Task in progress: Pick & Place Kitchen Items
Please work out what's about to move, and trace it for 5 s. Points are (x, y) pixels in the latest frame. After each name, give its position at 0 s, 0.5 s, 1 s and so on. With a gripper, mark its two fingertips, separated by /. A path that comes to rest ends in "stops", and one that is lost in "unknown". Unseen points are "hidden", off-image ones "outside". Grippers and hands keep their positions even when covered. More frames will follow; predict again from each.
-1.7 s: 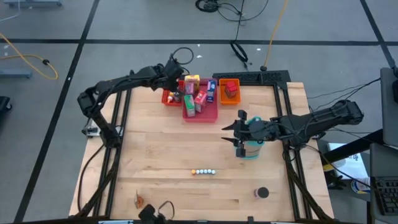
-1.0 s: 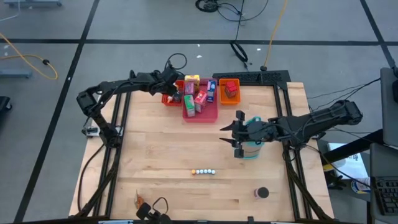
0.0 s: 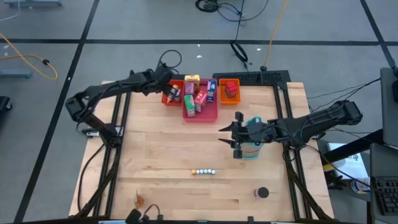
small orange-capped bottle: (193, 172) (193, 172) (193, 172) (193, 172) (193, 172) (193, 172) (193, 171) (192, 168) (185, 144) (178, 118) (169, 96)
robot's left gripper: (163, 83)/(169, 87) (179, 119)/(181, 125) (185, 157)/(185, 165) (188, 165)/(188, 172) (193, 168)/(194, 176) (196, 169)/(197, 176) (196, 172)/(196, 174) (194, 169)/(194, 170) (185, 145)/(186, 147) (179, 117)/(180, 118) (173, 102)/(174, 103)

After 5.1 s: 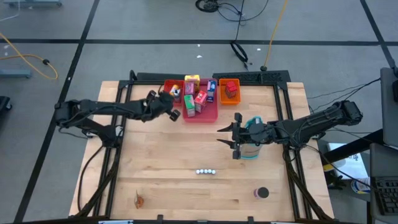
robot's left gripper: (172, 100)/(173, 101) (169, 89)/(171, 90) (171, 90)/(172, 90) (171, 89)/(174, 90) (170, 88)/(176, 91) (181, 103)/(186, 109) (190, 138)/(191, 145) (191, 157)/(192, 165) (196, 164)/(197, 173) (195, 168)/(196, 177) (198, 169)/(199, 177)

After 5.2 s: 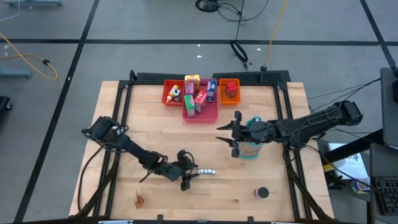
small white-capped bottle: (198, 172) (198, 171) (195, 167) (183, 142) (177, 116) (170, 93) (169, 87) (170, 86) (170, 88) (170, 89) hidden
robot's left gripper: (198, 167)/(199, 175) (199, 171)/(199, 172) (195, 167)/(196, 168) (185, 142)/(186, 143) (180, 116)/(181, 117) (171, 95)/(173, 96) (168, 85)/(169, 85) (171, 86)/(172, 86) (172, 87)/(174, 87) (170, 86)/(176, 89) (177, 90)/(183, 95)

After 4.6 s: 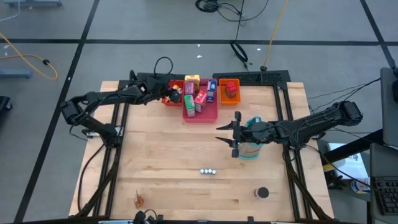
small white-capped bottle: (201, 172) (201, 172) (201, 172) (201, 172) (201, 172) (201, 172) (201, 172) (202, 172) (199, 166) (193, 153) (182, 121)
robot's left gripper: (171, 86)/(177, 90) (180, 94)/(185, 99) (190, 132)/(191, 141) (196, 164)/(195, 174) (201, 168)/(201, 178) (201, 166)/(201, 175) (203, 166)/(203, 176) (203, 171)/(203, 173) (202, 170)/(202, 172) (194, 154)/(194, 156) (184, 121)/(185, 123)

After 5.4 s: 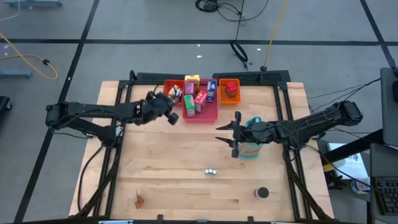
small white-capped bottle: (172, 96) (170, 91) (169, 88) (173, 90) (173, 90) (172, 91) (171, 93) (170, 95) hidden (169, 99) (169, 99)
robot's left gripper: (174, 101)/(175, 102) (168, 92)/(170, 93) (171, 87)/(172, 87) (173, 89)/(176, 90) (174, 89)/(176, 90) (171, 88)/(173, 90) (170, 90)/(173, 92) (170, 92)/(177, 96) (180, 111)/(185, 119) (185, 122)/(190, 131) (185, 123)/(190, 132)
robot's right gripper: (216, 136)/(216, 129) (216, 136)/(216, 129) (216, 136)/(216, 129) (216, 136)/(216, 129) (216, 136)/(216, 129) (216, 136)/(216, 129) (216, 136)/(216, 129) (216, 136)/(216, 129) (215, 137)/(216, 129) (211, 157)/(210, 150) (209, 175)/(207, 168)

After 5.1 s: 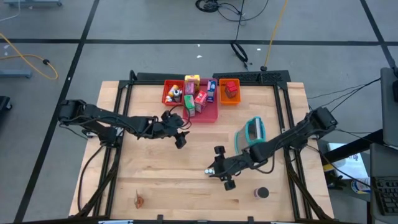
small white-capped bottle: (214, 172) (214, 172) (214, 172) (214, 172) (213, 172) (215, 169) (214, 152) (209, 136) (205, 132) stops
robot's left gripper: (185, 123)/(190, 132) (185, 123)/(190, 132) (185, 123)/(190, 132) (185, 123)/(190, 132) (185, 123)/(190, 132) (185, 123)/(190, 132) (190, 123)/(194, 133) (197, 126)/(200, 137) (201, 127)/(203, 138) (204, 130)/(205, 136) (204, 131)/(204, 133)
robot's right gripper: (210, 176)/(208, 169) (214, 176)/(213, 169) (215, 174)/(214, 167) (214, 178)/(213, 171) (213, 177)/(213, 173) (215, 173)/(214, 171) (213, 155)/(213, 153) (206, 135)/(207, 133) (202, 133)/(203, 130) stops

